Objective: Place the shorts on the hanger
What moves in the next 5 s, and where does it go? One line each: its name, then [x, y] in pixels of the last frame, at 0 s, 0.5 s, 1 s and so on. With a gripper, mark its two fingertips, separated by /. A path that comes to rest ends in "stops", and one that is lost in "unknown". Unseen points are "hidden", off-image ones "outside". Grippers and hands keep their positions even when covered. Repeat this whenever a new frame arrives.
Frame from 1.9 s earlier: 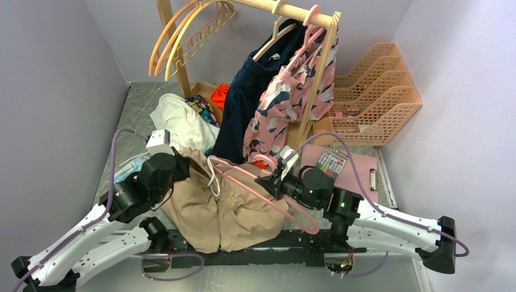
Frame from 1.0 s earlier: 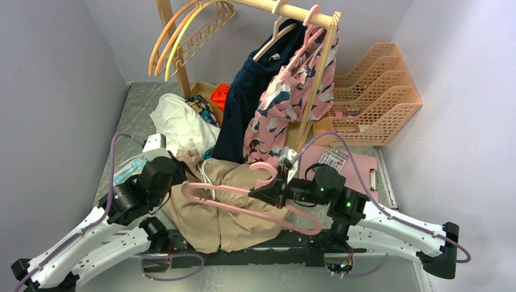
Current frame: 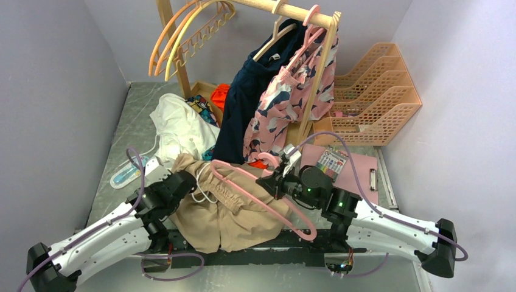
beige drawstring shorts: [225, 205] [225, 205] [224, 204] [221, 199] [221, 193] [220, 184] [217, 166] [216, 169] stops
pink plastic hanger: [264, 196] [256, 196] [248, 206] [269, 192] [278, 181] [286, 170] [287, 166] [279, 175] [274, 187] [280, 172] [271, 180]
robot's left gripper: [181, 184]/[181, 184] [180, 182]/[181, 181] [178, 174]/[178, 173] [171, 147]/[171, 147] [200, 127]/[200, 127] [198, 118]/[198, 118] [193, 97]/[194, 97] [192, 105]/[192, 105] [195, 108]/[195, 109] [194, 110]/[195, 110] [197, 113]/[198, 113]
robot's right gripper: [258, 179]/[258, 178] [245, 182]/[246, 182] [238, 197]/[238, 196] [266, 174]/[267, 174] [286, 158]/[286, 158] [279, 161]/[280, 160] [281, 153]/[282, 152] [265, 160]/[265, 160] [261, 183]/[261, 182] [267, 161]/[267, 161] [258, 174]/[258, 173]

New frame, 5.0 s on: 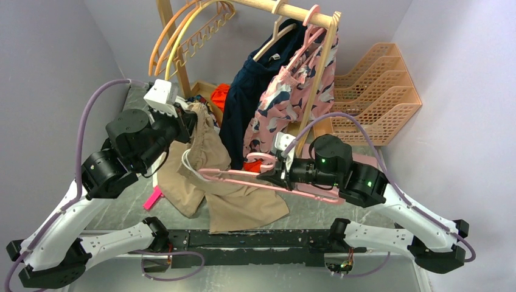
beige drawstring shorts: [216, 172] [216, 172] [216, 172] [216, 172] [216, 171] [217, 168] [217, 166] [225, 167] [233, 167] [226, 168] [224, 169]
pink plastic hanger: [271, 180] [270, 179] [268, 179] [259, 182] [242, 201] [253, 199] [261, 198] [280, 191] [299, 183] [281, 191] [280, 178]
navy garment on cream hanger: [256, 89] [256, 89] [256, 89] [256, 89] [256, 89] [256, 89] [256, 89] [260, 86] [265, 83] [263, 86] [263, 87]
pink patterned garment: [290, 98] [290, 98] [290, 98] [290, 98] [290, 98] [290, 98] [290, 98] [295, 96] [300, 93] [297, 96] [296, 97]
robot's left gripper: [197, 113]/[198, 113] [199, 113]/[200, 113] [200, 113]/[200, 113] [201, 113]/[202, 114] [210, 111]/[210, 112] [210, 100]/[211, 101] [207, 98]/[208, 98] [201, 101]/[202, 101] [200, 152]/[200, 152] [197, 152]/[198, 152] [190, 139]/[190, 139]
robot's right gripper: [258, 174]/[258, 173] [252, 178]/[252, 177] [260, 165]/[261, 164] [250, 175]/[250, 174] [224, 201]/[225, 200] [241, 194]/[241, 193] [244, 191]/[244, 190] [275, 158]/[276, 158] [289, 163]/[289, 163] [265, 188]/[265, 187] [274, 166]/[275, 165]

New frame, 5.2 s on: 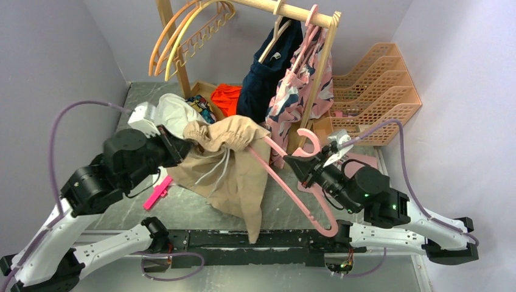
beige drawstring shorts: [223, 169] [231, 181] [231, 185] [229, 185] [228, 185] [228, 185] [229, 185] [231, 185] [230, 184] [228, 183] [226, 181]
pink plastic hanger: [282, 171] [293, 193] [303, 187] [287, 180] [276, 179] [274, 180] [275, 179] [278, 178] [274, 192] [270, 206] [253, 204]
robot's left gripper: [192, 143]/[193, 143] [207, 160]/[208, 160] [199, 159]/[199, 159] [199, 165]/[200, 165] [201, 167]/[202, 167] [201, 169]/[202, 169] [202, 169]/[203, 169] [205, 161]/[206, 161] [195, 158]/[196, 158] [185, 152]/[185, 152] [187, 143]/[187, 143]
robot's right gripper: [285, 154]/[286, 154] [286, 174]/[287, 174] [287, 171]/[288, 170] [273, 159]/[273, 158] [266, 158]/[267, 157] [263, 158]/[264, 157] [263, 157]/[263, 156] [268, 159]/[269, 158] [262, 180]/[262, 180] [253, 200]/[254, 199] [228, 198]/[229, 197]

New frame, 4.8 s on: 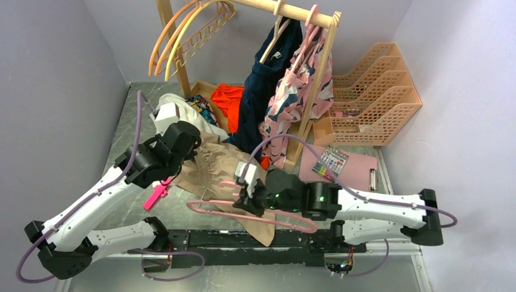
beige drawstring shorts: [227, 183] [225, 179] [223, 171] [221, 167] [219, 171] [218, 171] [217, 170] [218, 170] [217, 165] [217, 158] [216, 151]
pink plastic hanger: [252, 210] [253, 194] [274, 181] [292, 179] [269, 197] [260, 197] [248, 201] [236, 202] [246, 194] [264, 183] [283, 173]
navy garment on cream hanger: [263, 87] [263, 87] [256, 85] [250, 84] [252, 87] [252, 87] [252, 87] [252, 87] [252, 84] [251, 79] [251, 75]
robot's left gripper: [186, 144]/[186, 144] [186, 137]/[187, 137] [173, 124]/[174, 123] [168, 122]/[168, 122] [186, 127]/[187, 127] [195, 124]/[195, 124] [201, 118]/[202, 118] [203, 117]/[203, 117] [202, 107]/[202, 107] [192, 99]/[193, 99] [169, 87]/[170, 87]
robot's right gripper: [234, 203]/[234, 202] [233, 186]/[233, 185] [272, 158]/[273, 158] [290, 161]/[291, 160] [266, 186]/[266, 185] [242, 188]/[242, 187] [253, 182]/[253, 181] [218, 190]/[219, 189] [203, 197]/[204, 197] [241, 162]/[242, 162] [277, 152]/[277, 152]

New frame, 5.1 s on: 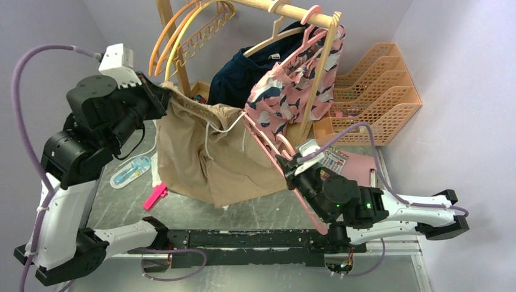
beige drawstring shorts: [216, 150] [216, 165] [215, 171] [214, 170] [214, 169] [214, 169] [213, 167] [210, 165] [209, 164] [210, 162] [209, 157]
pink plastic hanger: [285, 171] [286, 201] [280, 209] [262, 196] [255, 184] [252, 187] [247, 181] [240, 169] [233, 160] [228, 154] [224, 151]
robot's left gripper: [171, 91]/[172, 91] [192, 139]/[193, 139] [194, 136]/[195, 136] [192, 134]/[192, 134] [189, 132]/[190, 132] [189, 132]/[189, 132] [200, 130]/[201, 130] [201, 121]/[202, 121] [211, 128]/[211, 128] [211, 135]/[219, 137] [198, 124]/[215, 133]
robot's right gripper: [278, 153]/[279, 153] [268, 187]/[269, 186] [264, 201]/[264, 200] [245, 183]/[245, 182] [251, 173]/[251, 172] [246, 175]/[246, 174] [236, 170]/[237, 170] [218, 149]/[218, 148] [220, 143]/[221, 143] [221, 142]/[221, 141] [227, 139]/[227, 139]

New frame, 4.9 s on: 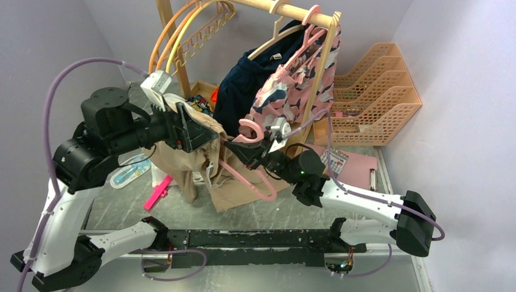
beige drawstring shorts: [210, 157] [203, 152] [213, 167] [219, 169] [215, 168] [216, 174] [217, 173] [222, 176] [227, 183] [228, 193] [229, 197]
pink plastic hanger: [224, 151] [226, 153] [248, 157] [250, 164] [251, 164] [252, 167] [252, 167] [258, 172] [266, 179] [266, 186] [263, 187]
robot's left gripper: [200, 126]/[217, 134] [160, 116]/[174, 141] [160, 123]/[176, 143] [184, 139]/[189, 144] [179, 129]/[180, 130] [190, 131]/[190, 132] [167, 121]/[187, 145] [188, 108]/[200, 141] [231, 136]/[234, 164] [247, 172]/[247, 184] [251, 183]/[251, 189]
robot's right gripper: [226, 140]/[226, 140] [246, 139]/[246, 139] [269, 150]/[269, 149] [265, 153]/[265, 152] [263, 153]/[263, 153] [259, 159]/[259, 159] [265, 157]/[265, 156] [269, 159]/[269, 158] [272, 169]/[272, 168] [264, 175]/[264, 175] [257, 181]/[257, 180]

